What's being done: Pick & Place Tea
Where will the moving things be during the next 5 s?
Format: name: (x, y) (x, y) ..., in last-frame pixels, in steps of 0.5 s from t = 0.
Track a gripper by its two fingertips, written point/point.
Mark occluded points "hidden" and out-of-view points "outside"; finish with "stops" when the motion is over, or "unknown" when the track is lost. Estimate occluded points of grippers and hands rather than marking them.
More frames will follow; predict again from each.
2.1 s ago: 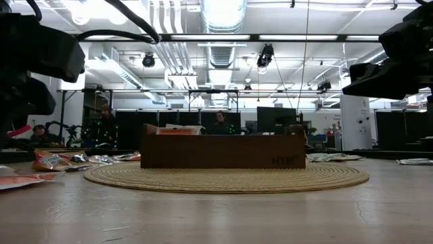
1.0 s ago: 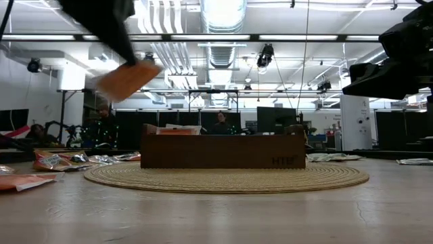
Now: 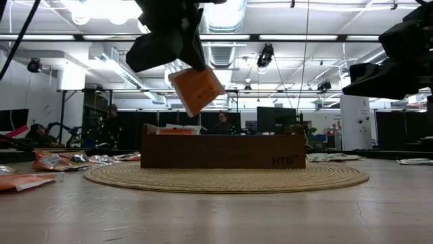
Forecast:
orange tea packet: (197, 89) (177, 97) (171, 114) (168, 124) (171, 123) (171, 123) (171, 126) (170, 129) (169, 126) (170, 138) (170, 141)
robot's left gripper: (202, 65)/(202, 65) (185, 76)/(185, 76) (177, 98)/(177, 98) (174, 105)/(174, 105) (177, 103)/(177, 103) (178, 103)/(178, 103) (180, 104)/(180, 104) (175, 110)/(175, 110) (178, 105)/(178, 105) (175, 106)/(171, 112) (191, 80)/(188, 90)

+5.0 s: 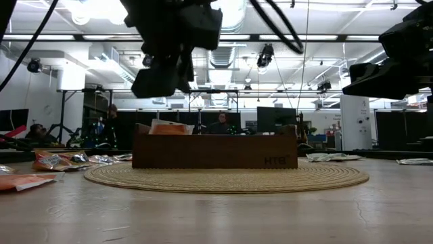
orange tea packet: hidden hidden hidden hidden hidden hidden hidden hidden hidden (140, 73) (166, 83)
robot's left gripper: (191, 80)/(188, 90) (185, 78)/(185, 81) (147, 44)/(147, 38) outside outside outside outside outside outside (81, 81)/(81, 81) (180, 76)/(180, 76)

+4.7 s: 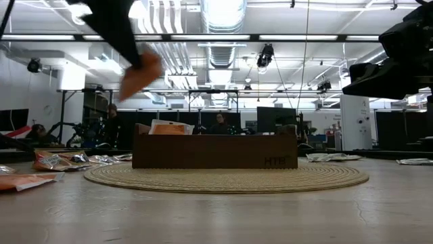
orange tea packet: (140, 73) (184, 89) (173, 104) (171, 115) (174, 117) (171, 129) (170, 131) (170, 132) (169, 132) stops
robot's left gripper: (141, 66)/(141, 66) (182, 77)/(182, 77) (170, 93)/(170, 93) (175, 104)/(175, 104) (176, 105)/(176, 105) (176, 102)/(177, 109) (184, 85)/(189, 92) (178, 103)/(180, 104) (180, 116)/(181, 116) (168, 138)/(168, 138) (173, 136)/(173, 136)

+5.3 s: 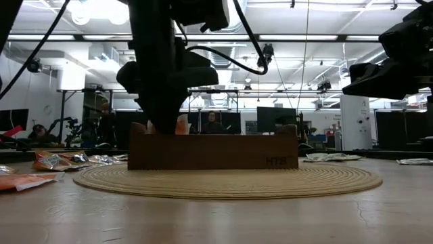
orange tea packet: (20, 182) (20, 182) (20, 182) (20, 182) (20, 182) (11, 179) (42, 141) (158, 79) (171, 119) (170, 126) (172, 129)
robot's left gripper: (169, 144)/(169, 144) (185, 101)/(185, 101) (169, 62)/(169, 62) (124, 67)/(119, 64) (51, 111)/(16, 108) outside (44, 147)/(43, 148) (167, 76)/(167, 76) (177, 116)/(177, 116) (174, 119)/(175, 129) (182, 109)/(188, 120)

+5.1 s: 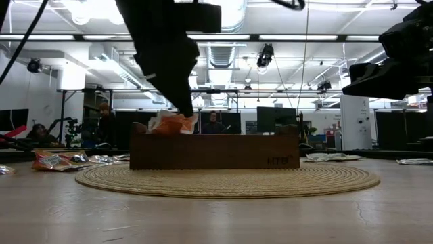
orange tea packet: (169, 137) (169, 137) (168, 137) (162, 136) (161, 136) stops
orange tea packet: (173, 129) (173, 129) (174, 130) (168, 125) (168, 124) (165, 130) (169, 122) (166, 131) (165, 122) (163, 127) (166, 129)
robot's left gripper: (185, 104)/(190, 113) (179, 108)/(179, 109) (175, 134)/(175, 134) (177, 132)/(177, 132) (172, 113)/(172, 113) (160, 140)/(160, 140) (180, 116)/(180, 116) (163, 142)/(163, 142) (179, 100)/(179, 100) (162, 125)/(162, 125) (164, 145)/(164, 145)

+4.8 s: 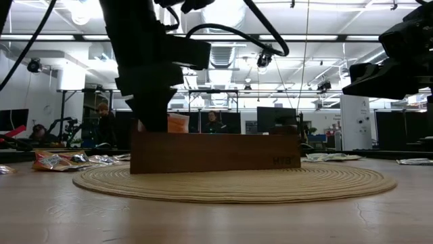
orange tea packet: (166, 133) (167, 123) (166, 123) (165, 122) (165, 122) (165, 122) (164, 122) (164, 123) (164, 125) stops
round woven placemat: (234, 182) (231, 183) (231, 183) (231, 183) (231, 183) (231, 183) (231, 183) (231, 183) (227, 181) (223, 179) (223, 179)
robot's left gripper: (163, 144)/(163, 144) (167, 123)/(167, 123) (161, 104)/(161, 104) (135, 71)/(135, 71) (156, 64)/(156, 64) (177, 98)/(177, 98) (172, 75)/(172, 75) (173, 94)/(173, 94) (117, 153)/(117, 153) (130, 151)/(130, 151) (103, 107)/(103, 107)

